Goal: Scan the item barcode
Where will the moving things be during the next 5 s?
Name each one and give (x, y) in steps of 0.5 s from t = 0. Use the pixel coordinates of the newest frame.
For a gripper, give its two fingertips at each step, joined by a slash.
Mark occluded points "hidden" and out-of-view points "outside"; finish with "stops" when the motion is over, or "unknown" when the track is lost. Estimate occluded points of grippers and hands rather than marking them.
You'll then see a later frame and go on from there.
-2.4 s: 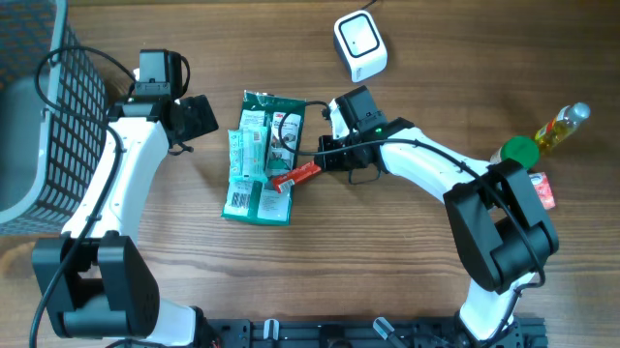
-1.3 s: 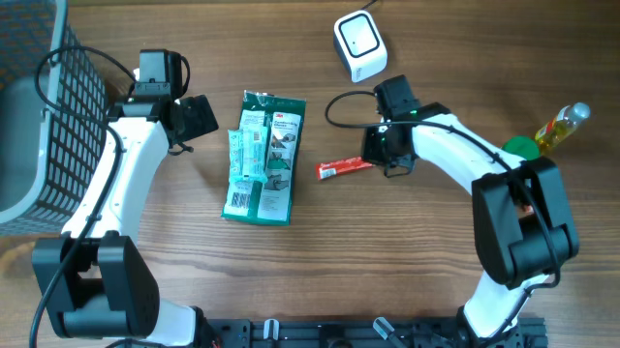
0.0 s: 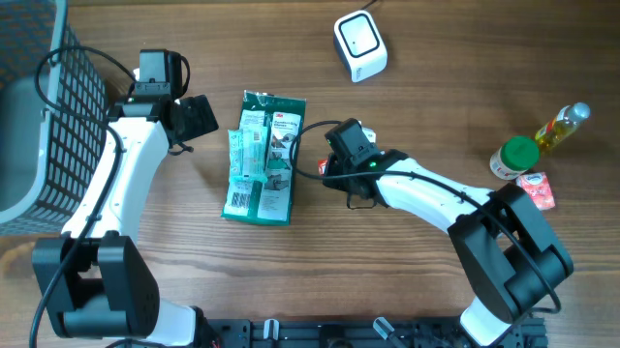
robot's left gripper: (158, 135)/(204, 119) (158, 135)/(204, 119) (158, 135)/(204, 119) (158, 135)/(204, 119) (176, 105)/(219, 88) (320, 127)/(320, 127) (334, 135)/(334, 135) (334, 145)/(334, 145) stops
robot's right gripper: (335, 174)/(338, 175) (324, 162)/(328, 163) (355, 136)/(372, 141) (382, 150)/(402, 156) (380, 153)/(402, 160) (389, 151)/(410, 159) (402, 159)/(423, 169) (398, 164)/(416, 175) (383, 163)/(399, 174) (380, 161)/(394, 173) (372, 161)/(386, 173)

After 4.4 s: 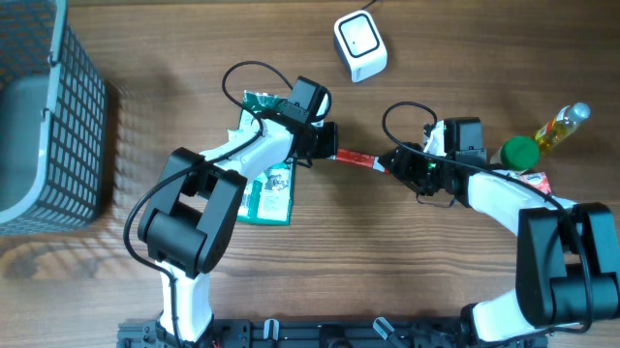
red stick sachet: (353, 158) (353, 158) (355, 152) (355, 151) (355, 151) (354, 150) (354, 149) (349, 153) (356, 160) (366, 169) (377, 165)
robot's left gripper: (333, 147)/(334, 147) (333, 147)/(334, 147) (332, 147)/(333, 147) (331, 147)/(332, 147) (331, 148)/(331, 148) (331, 148)/(331, 148) (331, 147)/(331, 147) (233, 84)/(238, 82) (167, 99)/(206, 75) stops
robot's right gripper: (380, 161)/(395, 173) (372, 161)/(386, 173) (362, 147)/(373, 157) (362, 146)/(371, 155) (374, 151)/(377, 155) (375, 145)/(379, 149) (378, 144)/(378, 145) (375, 142)/(375, 142) (388, 149)/(388, 149) (403, 165)/(403, 166) (404, 173)/(404, 173)

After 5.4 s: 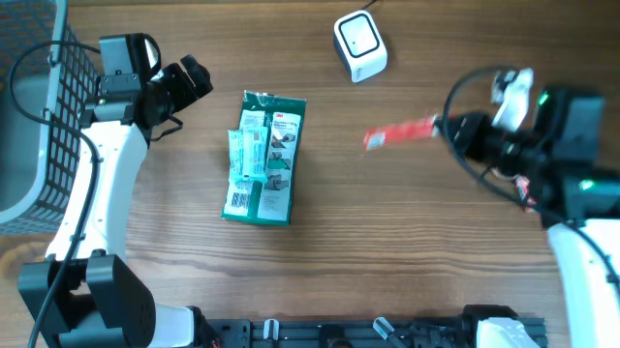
red stick sachet: (405, 131) hidden (351, 16) (356, 21) (354, 29) (368, 54) (397, 90) (430, 139) (444, 160) (463, 168) (473, 174)
robot's right gripper: (439, 126)/(440, 126) (406, 39)/(407, 38) (343, 20)/(344, 19) (356, 9)/(356, 9) (325, 29)/(326, 29) (328, 30)/(328, 30) (397, 60)/(397, 60) (431, 132)/(455, 131) (416, 144)/(432, 146) (443, 168)/(460, 171) (442, 194)/(459, 196)

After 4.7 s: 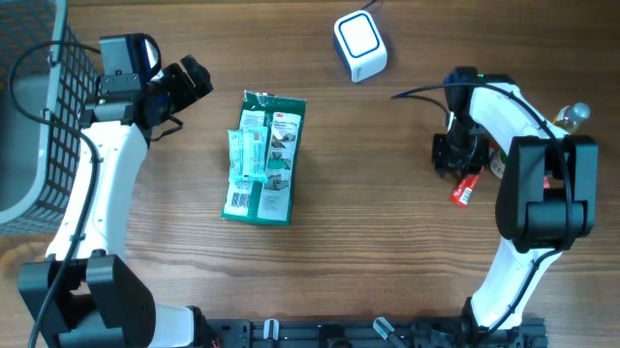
small teal wipes packet: (248, 155) (248, 155) (248, 155) (248, 155) (248, 155) (248, 155) (248, 155) (248, 155) (253, 143) (288, 156) (331, 183)
robot's right gripper: (443, 180)/(459, 181) (452, 200)/(471, 201) (436, 179)/(451, 181) (440, 175)/(457, 176) (443, 174)/(459, 174) (334, 153)/(347, 153) (234, 151)/(272, 152) (241, 161)/(267, 166) (256, 163)/(257, 163) (311, 180)/(313, 179) (347, 162)/(359, 145)

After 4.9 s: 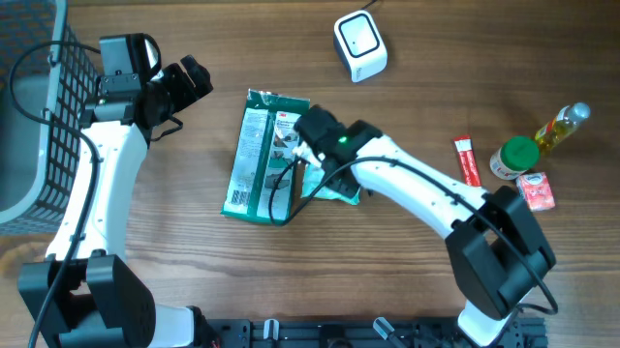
robot's left gripper: (167, 99)/(206, 75) (167, 99)/(206, 75) (167, 99)/(206, 75) (167, 99)/(206, 75) (166, 98)/(204, 74) (284, 155)/(284, 155) (322, 184)/(322, 184) (321, 187)/(321, 187) (310, 192)/(310, 192) (276, 149)/(304, 149) (225, 140)/(269, 131)
robot's right gripper: (346, 177)/(355, 160) (332, 169)/(344, 166) (341, 193)/(348, 196) (348, 190)/(361, 196) (360, 151)/(393, 162) (360, 177)/(388, 186) (363, 165)/(363, 165) (359, 176)/(359, 176) (375, 178)/(375, 178) (372, 170)/(407, 188) (377, 160)/(413, 179)

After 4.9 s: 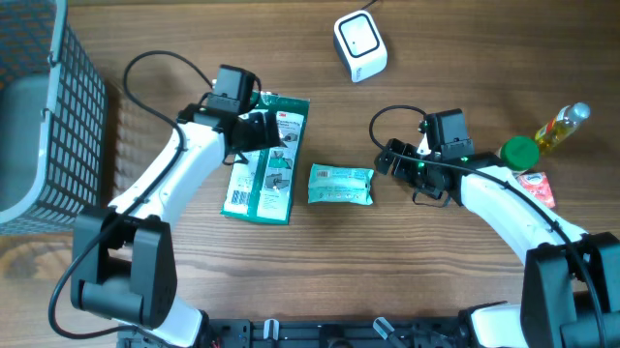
robot's right gripper: (377, 161)/(413, 179) (377, 160)/(413, 179) (377, 160)/(413, 179) (377, 160)/(413, 179) (377, 160)/(413, 179) (377, 155)/(411, 176) (377, 174)/(401, 186) (363, 177)/(383, 182) (349, 185)/(361, 189) (367, 177)/(368, 177) (367, 183)/(368, 183)

